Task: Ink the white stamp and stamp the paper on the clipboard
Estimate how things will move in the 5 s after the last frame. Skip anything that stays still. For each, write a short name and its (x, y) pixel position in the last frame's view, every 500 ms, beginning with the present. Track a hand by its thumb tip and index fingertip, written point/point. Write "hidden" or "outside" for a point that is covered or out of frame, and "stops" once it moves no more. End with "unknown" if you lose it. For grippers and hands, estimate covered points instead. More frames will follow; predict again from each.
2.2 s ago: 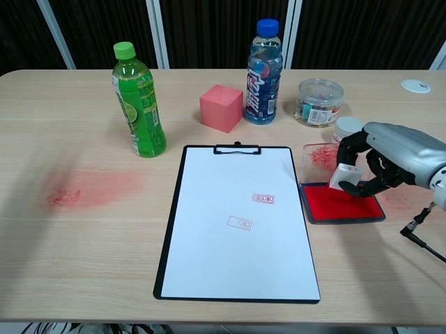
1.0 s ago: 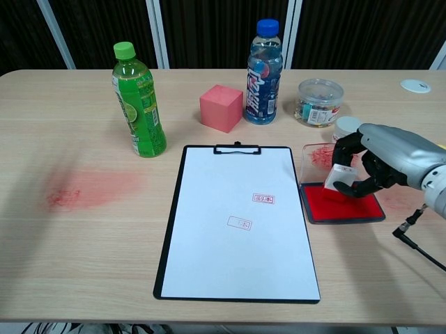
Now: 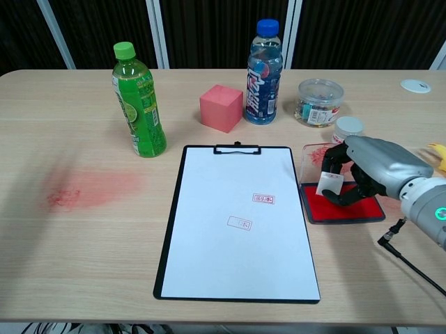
white stamp with red base: (328, 189) (325, 184) (332, 184) (341, 186) (340, 184) (341, 182) (342, 185) (325, 169) (291, 173) (267, 191) (261, 202)
right robot hand: (323, 192)/(326, 173) (320, 185)/(323, 167) (328, 186)/(331, 168) (336, 188)/(340, 169) (335, 185)/(340, 167) (336, 184)/(341, 166) (337, 187)/(341, 169) (320, 170)/(326, 150) (287, 174)/(292, 152) (262, 193)/(267, 172) (256, 204)/(261, 184)

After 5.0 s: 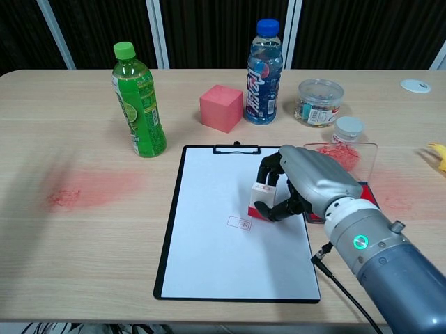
white stamp with red base: (261, 202) (263, 202) (264, 203) (264, 205) (265, 205) (265, 205) (265, 206) (265, 206) (269, 179) (310, 151) (349, 167)
right robot hand: (256, 204)/(261, 184) (258, 203)/(263, 183) (259, 205)/(264, 186) (259, 207)/(264, 187) (259, 207)/(265, 188) (259, 208)/(265, 189) (259, 210)/(265, 190) (259, 210)/(265, 190) (264, 182)/(271, 160) (305, 153)/(312, 129) (344, 169)/(352, 145)

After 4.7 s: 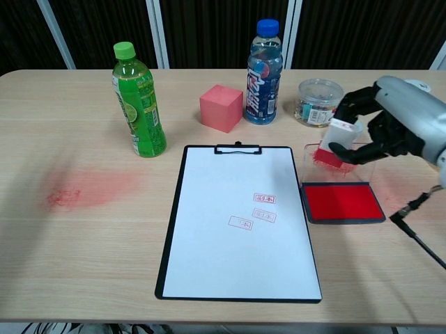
white stamp with red base: (335, 143) (359, 183) (364, 215) (366, 224) (369, 228) (371, 230) stops
right robot hand: (330, 145)/(338, 120) (354, 185)/(361, 161) (359, 218)/(366, 194) (360, 227)/(367, 204) (364, 230)/(371, 207) (365, 233)/(372, 210) (366, 235)/(373, 213) (367, 237)/(371, 215) (367, 238)/(371, 216) (370, 242)/(367, 217) (374, 250)/(369, 176)

